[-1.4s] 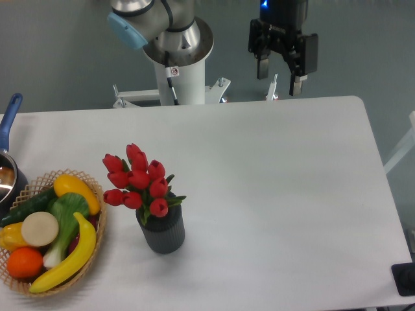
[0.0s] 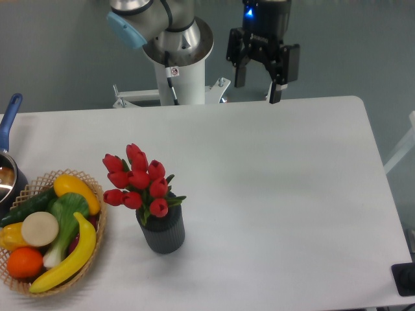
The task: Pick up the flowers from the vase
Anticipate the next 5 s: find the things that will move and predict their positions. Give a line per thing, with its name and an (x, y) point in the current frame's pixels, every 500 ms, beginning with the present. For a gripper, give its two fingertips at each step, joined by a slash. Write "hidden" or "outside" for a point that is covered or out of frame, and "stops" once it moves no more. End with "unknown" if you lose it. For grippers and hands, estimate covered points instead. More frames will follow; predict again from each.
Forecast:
gripper: (271, 102)/(239, 87) (247, 121)/(214, 108) (226, 142)/(189, 123) (221, 160)/(183, 138) (215, 175)/(183, 150) (194, 189)/(167, 162) (177, 199)/(152, 170) (173, 203)/(148, 174) (165, 212)/(139, 182) (161, 213)/(136, 183) (153, 210)/(138, 192)

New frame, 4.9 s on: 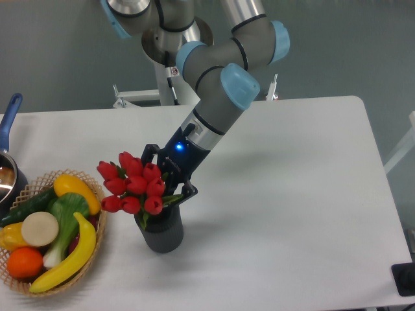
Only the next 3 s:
red tulip bouquet: (140, 192) (139, 191) (141, 184) (148, 170) (160, 153) (162, 140) (179, 127)
gripper: (154, 210)/(137, 191) (150, 208)/(138, 194) (149, 203)/(136, 189) (158, 195)/(141, 180) (167, 179)/(149, 165) (163, 169)/(143, 153) (174, 159)/(152, 142)

